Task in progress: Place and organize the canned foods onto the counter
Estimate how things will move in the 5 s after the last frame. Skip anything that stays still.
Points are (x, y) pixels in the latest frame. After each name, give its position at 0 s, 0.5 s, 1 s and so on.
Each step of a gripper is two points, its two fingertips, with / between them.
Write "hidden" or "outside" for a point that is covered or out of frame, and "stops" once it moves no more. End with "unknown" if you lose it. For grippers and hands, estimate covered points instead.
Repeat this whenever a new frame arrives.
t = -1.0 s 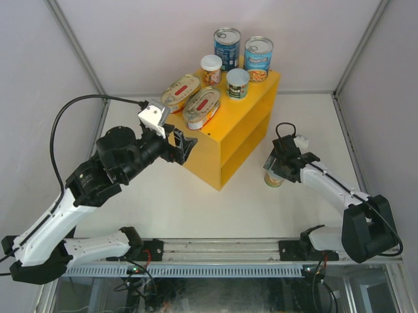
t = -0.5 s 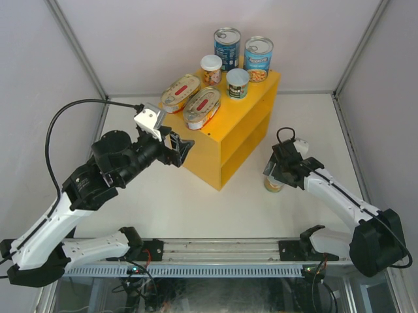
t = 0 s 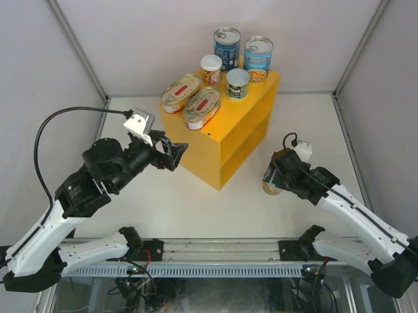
orange and green can with white lid: (274, 181) (271, 166) (268, 151) (261, 136) (246, 121) (236, 114) (228, 111) (228, 110) (228, 109) stops
robot's left gripper: (166, 133)/(187, 144) (169, 136)/(188, 145) (174, 136)/(187, 142) (177, 135)/(190, 140) (181, 129)/(195, 133) (177, 124)/(191, 127) (179, 121)/(193, 124) (180, 118)/(193, 122) (177, 117)/(191, 120) (171, 119)/(186, 122) (170, 121)/(185, 124)
robot's right gripper: (268, 176)/(286, 182) (266, 162)/(286, 167) (263, 147)/(286, 151) (257, 131)/(281, 134) (238, 115)/(263, 115) (227, 109)/(251, 108) (221, 106)/(245, 105) (221, 104)/(245, 104) (220, 101)/(243, 101) (218, 96)/(241, 96) (216, 98)/(239, 98)

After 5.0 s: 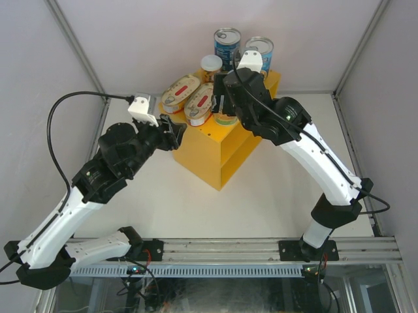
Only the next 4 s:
robot's left gripper: (170, 121)/(185, 124) (170, 121)/(188, 124) (163, 119)/(185, 122) (159, 116)/(181, 117) (160, 113)/(181, 114) (159, 112)/(180, 112) (156, 113)/(177, 112) (148, 126)/(168, 126) (129, 154)/(148, 152)
robot's right gripper: (216, 98)/(239, 98) (215, 99)/(239, 99) (215, 99)/(238, 99) (214, 100)/(239, 99) (214, 107)/(242, 105) (214, 109)/(242, 106) (209, 110)/(238, 105) (220, 113)/(252, 109) (283, 154)/(311, 163)

